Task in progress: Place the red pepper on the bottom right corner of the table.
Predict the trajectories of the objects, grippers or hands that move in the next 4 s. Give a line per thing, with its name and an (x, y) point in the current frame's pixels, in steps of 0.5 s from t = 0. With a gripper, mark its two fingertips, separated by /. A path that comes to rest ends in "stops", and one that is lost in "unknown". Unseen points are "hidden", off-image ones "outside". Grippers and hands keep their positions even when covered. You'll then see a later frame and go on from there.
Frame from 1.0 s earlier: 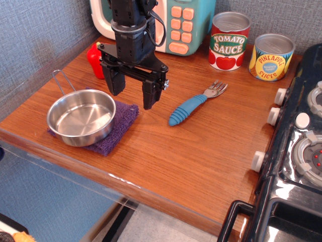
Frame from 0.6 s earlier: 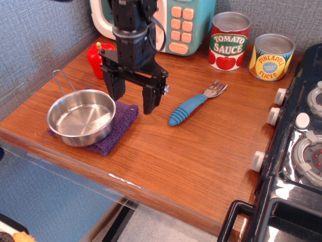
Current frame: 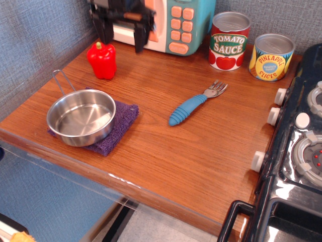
red bell pepper: (102, 61) (102, 61) (99, 59) (118, 54) (136, 49) (177, 143) (214, 173) (216, 173) (218, 173)
black robot gripper: (106, 43)/(139, 52) (87, 34)/(120, 42) (79, 60)/(110, 65) (94, 55)/(127, 61) (109, 49)/(143, 56) (149, 133)/(182, 157) (189, 162)/(218, 195) (179, 145)/(211, 177) (166, 95)/(205, 121)

